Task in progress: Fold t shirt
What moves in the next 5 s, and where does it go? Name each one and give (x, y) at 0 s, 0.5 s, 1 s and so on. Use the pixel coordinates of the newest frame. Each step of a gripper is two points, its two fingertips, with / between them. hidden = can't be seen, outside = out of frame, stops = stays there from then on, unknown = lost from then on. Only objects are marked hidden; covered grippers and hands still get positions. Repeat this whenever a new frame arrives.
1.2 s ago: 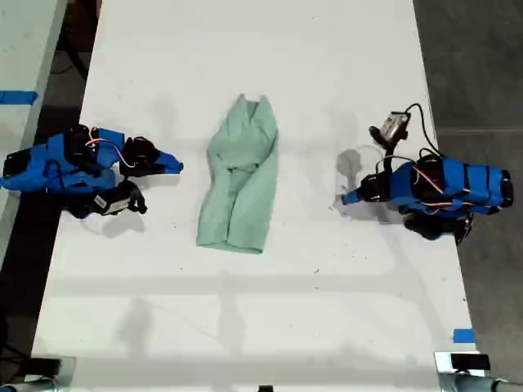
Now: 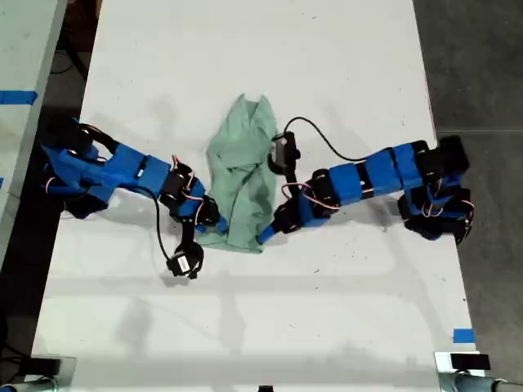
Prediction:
light green t-shirt: (241, 179) (240, 179) (239, 180) (239, 181) (237, 184) (235, 186) (235, 183) (238, 176) (241, 169) stops
robot's left gripper: (217, 233)/(229, 233) (210, 246)/(223, 247) (213, 251)/(221, 251) (221, 255)/(222, 255) (221, 255)/(222, 255) (230, 269)/(231, 270) (215, 180)/(216, 180) (199, 131)/(217, 129) (168, 127)/(169, 126) (180, 194)/(180, 194) (179, 198)/(182, 195)
robot's right gripper: (279, 228)/(298, 222) (261, 243)/(274, 238) (259, 244)/(276, 237) (261, 240)/(280, 232) (262, 230)/(266, 228) (255, 240)/(257, 239) (253, 160)/(254, 160) (270, 123)/(293, 118) (332, 132)/(337, 132) (351, 207)/(352, 207) (350, 213)/(352, 212)

